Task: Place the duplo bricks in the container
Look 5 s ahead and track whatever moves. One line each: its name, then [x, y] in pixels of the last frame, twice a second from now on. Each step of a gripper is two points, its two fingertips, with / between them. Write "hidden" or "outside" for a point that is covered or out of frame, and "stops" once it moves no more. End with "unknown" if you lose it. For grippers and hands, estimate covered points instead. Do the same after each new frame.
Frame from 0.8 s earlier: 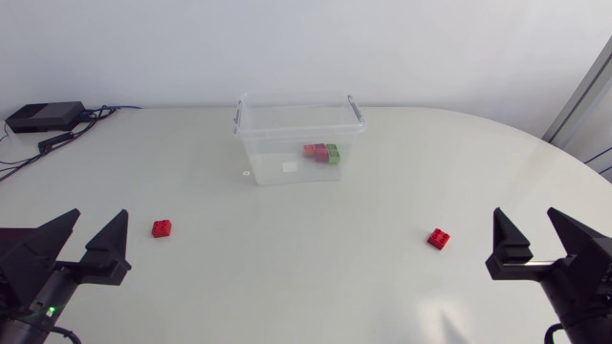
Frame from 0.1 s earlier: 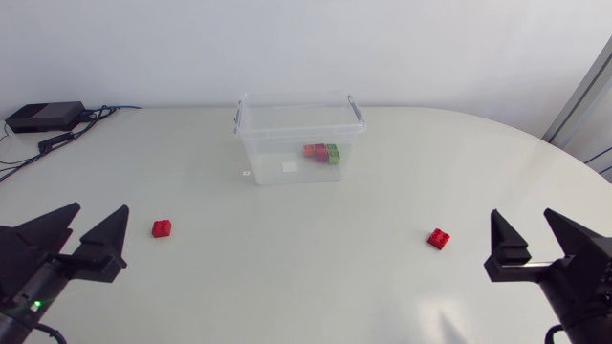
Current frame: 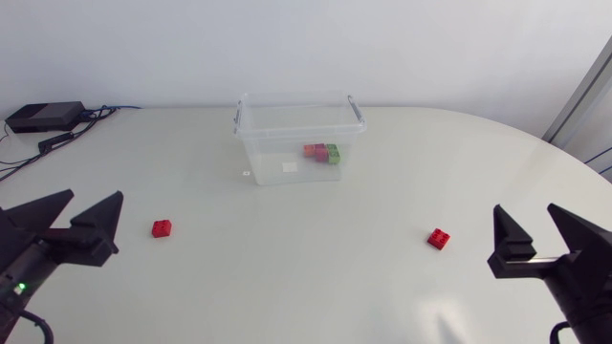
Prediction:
red duplo brick: [162, 228] [162, 228] [162, 228] [162, 228] [160, 229] [160, 230] [166, 198] [187, 150] [227, 111] [262, 104] [288, 154]
red duplo brick: [438, 239] [438, 239] [438, 239] [438, 239] [438, 239] [438, 239] [438, 239] [438, 239] [435, 227] [409, 178] [369, 118]
robot's left gripper: [78, 196]/[130, 200] [112, 190]/[159, 186] [143, 210]/[180, 198] [145, 228]/[181, 220] [153, 230]/[173, 226] [158, 235]/[171, 233] [161, 202]/[174, 202] [184, 152]/[197, 155] [226, 105]/[238, 107] [260, 98]/[271, 100] [244, 115]/[276, 119]
robot's right gripper: [487, 210]/[543, 210] [491, 175]/[547, 174] [483, 177]/[535, 179] [470, 188]/[517, 192] [459, 197]/[502, 201] [447, 215]/[486, 213] [433, 232]/[460, 220] [433, 249]/[449, 233] [429, 239]/[435, 232] [403, 192]/[410, 184] [361, 123]/[371, 117]

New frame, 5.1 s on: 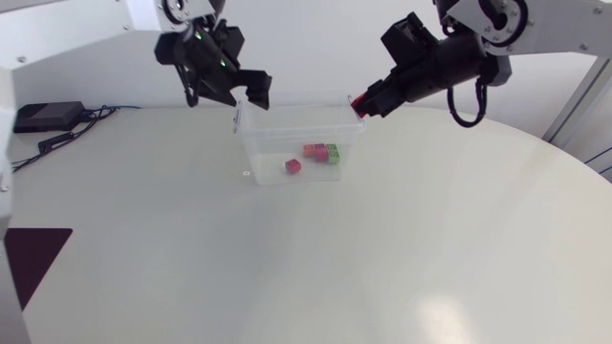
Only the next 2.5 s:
red duplo brick: [361, 105] [323, 73] [275, 172] stops
robot's left gripper: [234, 106]/[269, 110] [182, 101]/[225, 106] [112, 113]/[161, 118] [47, 133]/[107, 139] [31, 165]/[95, 170] [41, 189]/[103, 193]
robot's right gripper: [353, 113]/[363, 107] [317, 81]/[327, 76] [305, 89]/[335, 76] [408, 64]/[457, 49] [491, 119]/[553, 105] [507, 161]/[569, 152]

